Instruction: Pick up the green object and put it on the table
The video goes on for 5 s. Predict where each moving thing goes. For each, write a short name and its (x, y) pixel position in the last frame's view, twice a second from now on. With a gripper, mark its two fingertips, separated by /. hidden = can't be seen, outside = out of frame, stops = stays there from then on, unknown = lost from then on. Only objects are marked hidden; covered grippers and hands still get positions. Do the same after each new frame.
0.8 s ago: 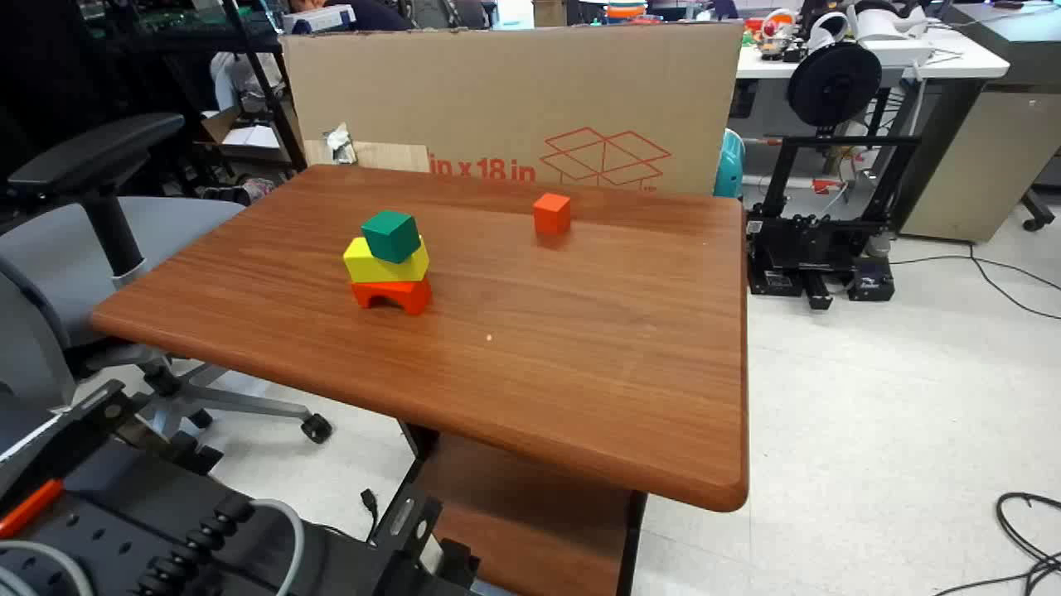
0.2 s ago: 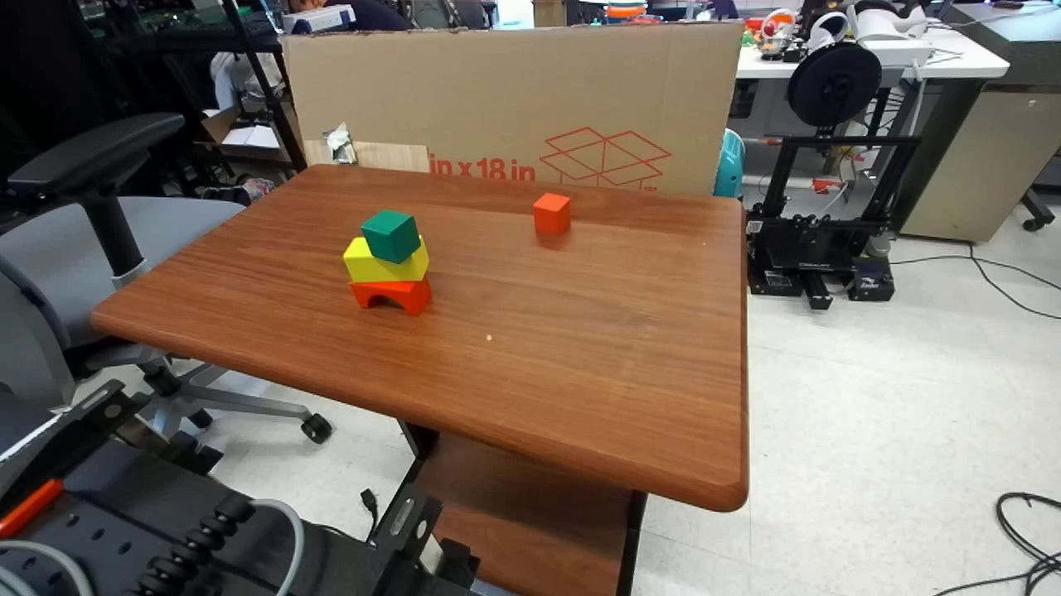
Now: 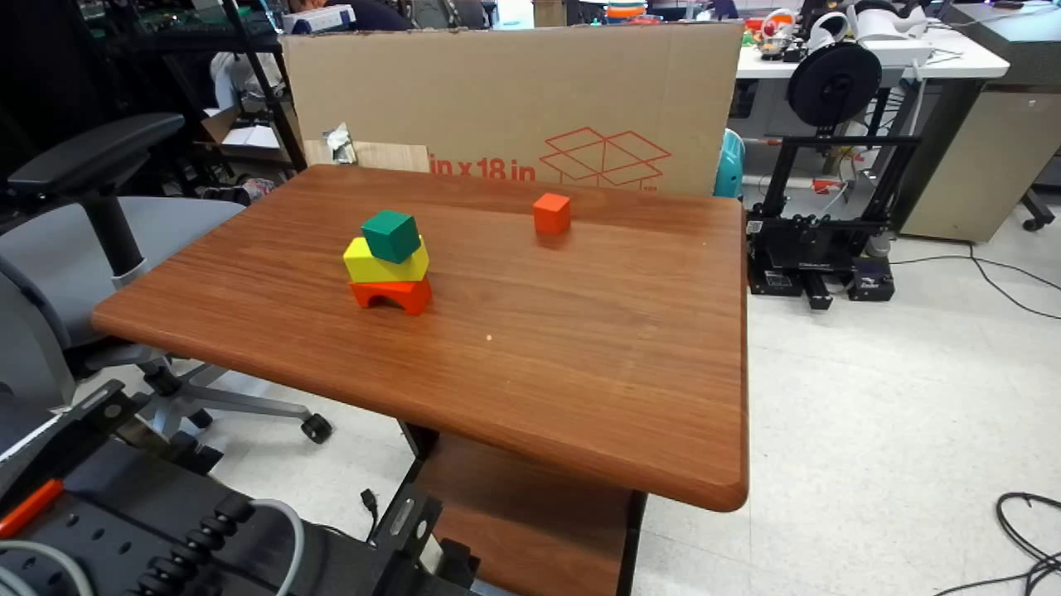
green cube: (391, 237) (391, 237) (391, 237) (391, 237) (391, 237) (391, 237) (399, 230) (419, 212) (439, 195) (467, 185) (487, 189)
gripper: outside outside outside (357, 58)/(287, 41) (395, 142)/(321, 123) (415, 201)/(338, 179) (421, 230)/(341, 209) (421, 235)/(378, 228) (449, 205)/(419, 201) (495, 162)/(465, 160) (507, 189)/(480, 188)

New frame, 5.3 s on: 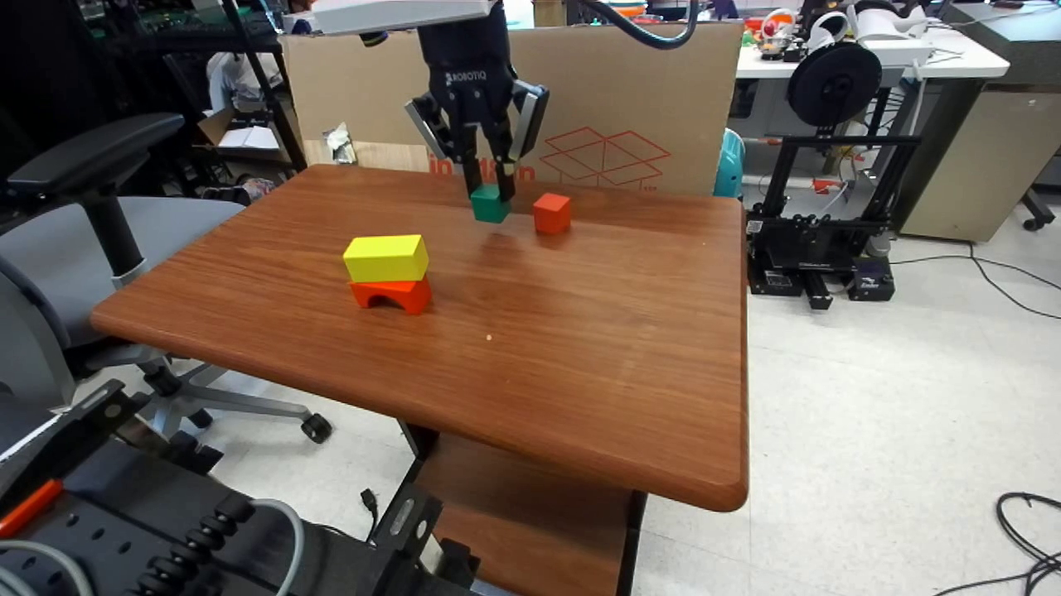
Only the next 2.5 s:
green cube: (489, 204) (492, 209) (497, 208) (506, 206) stops
gripper: (506, 199)/(480, 198) (508, 205)/(482, 204) (510, 203)/(484, 202) (523, 200)/(498, 200) (538, 193)/(482, 194) (525, 131)/(446, 131)

